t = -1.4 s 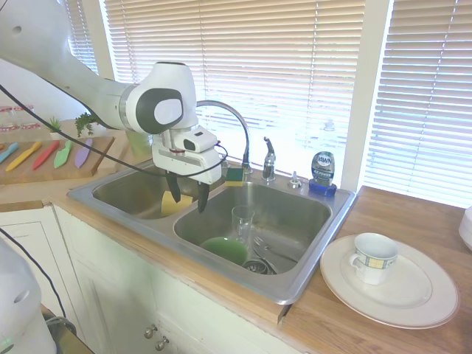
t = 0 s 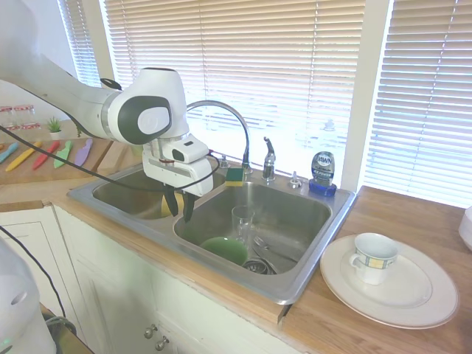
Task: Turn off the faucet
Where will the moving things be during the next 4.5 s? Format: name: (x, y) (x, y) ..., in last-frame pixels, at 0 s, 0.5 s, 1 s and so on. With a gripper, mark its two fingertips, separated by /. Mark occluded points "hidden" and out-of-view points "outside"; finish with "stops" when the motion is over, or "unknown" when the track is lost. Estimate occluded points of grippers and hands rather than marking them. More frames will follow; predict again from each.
chrome faucet handle: (270, 148) (270, 148) (270, 148) (270, 148) (270, 148) (270, 148) (268, 152) (265, 157) stops
gripper: (189, 216)/(177, 211) (190, 207)/(184, 205) (218, 170)/(218, 170) (252, 145)/(252, 145) (266, 130)/(266, 130) (270, 135)/(270, 135) (270, 143)/(270, 143) (267, 149)/(267, 149) (257, 165)/(257, 165) (231, 191)/(231, 191)

